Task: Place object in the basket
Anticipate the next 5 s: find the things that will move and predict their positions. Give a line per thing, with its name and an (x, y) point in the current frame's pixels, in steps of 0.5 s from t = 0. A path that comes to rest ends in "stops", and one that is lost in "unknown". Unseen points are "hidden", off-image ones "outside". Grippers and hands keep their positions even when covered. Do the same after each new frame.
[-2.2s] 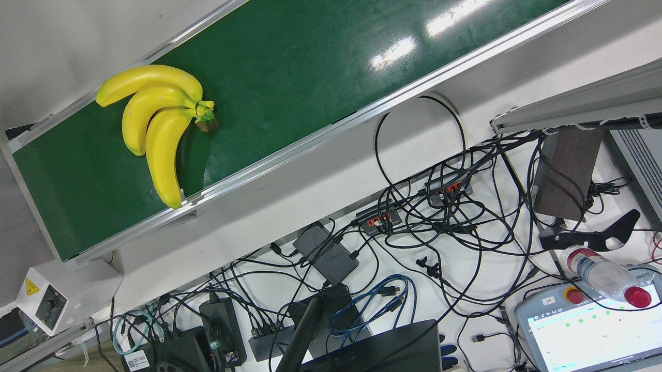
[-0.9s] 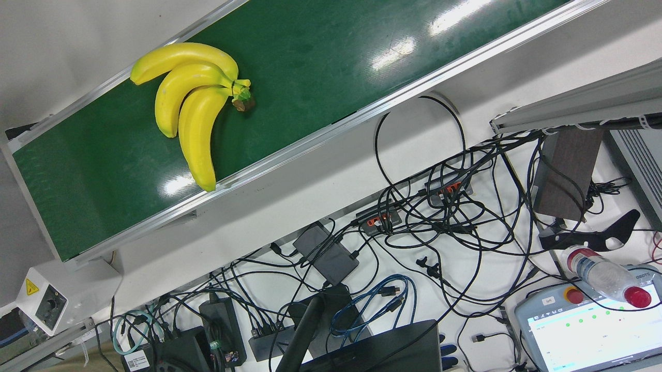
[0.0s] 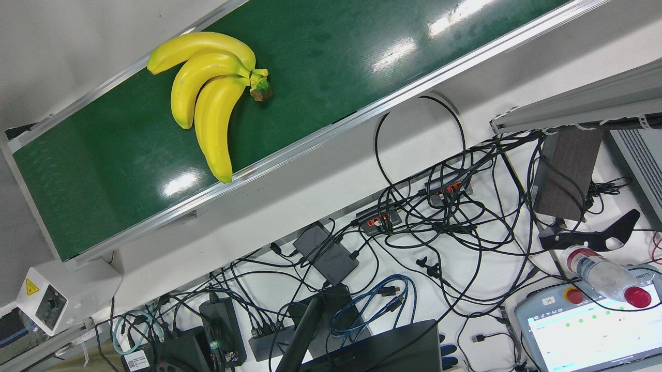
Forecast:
yellow banana bunch: (211, 94) (222, 88) (233, 82) (244, 76) (265, 65) (283, 55) (294, 50) (308, 44) (325, 38) (343, 32) (360, 28)

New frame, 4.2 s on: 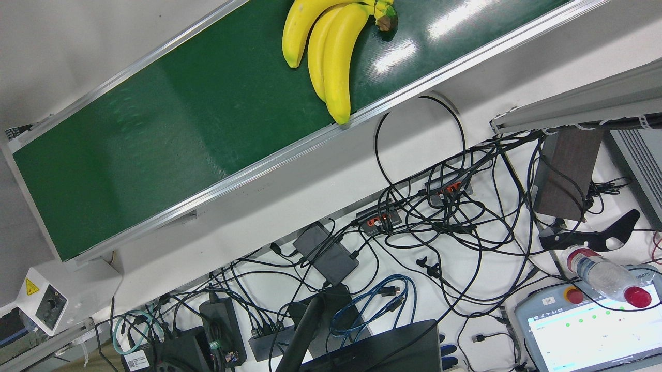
yellow banana bunch: (332, 35) (350, 31) (368, 26) (384, 22) (395, 20) (412, 17) (431, 15) (448, 14) (465, 13) (486, 11) (510, 9)

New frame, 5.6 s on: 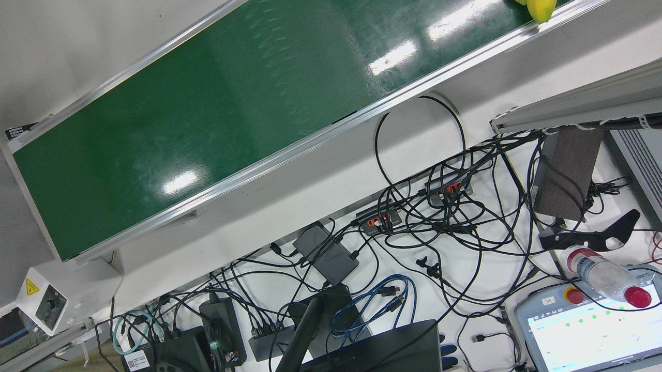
yellow banana bunch: (538, 6) (555, 4) hidden hidden hidden hidden hidden hidden hidden hidden hidden

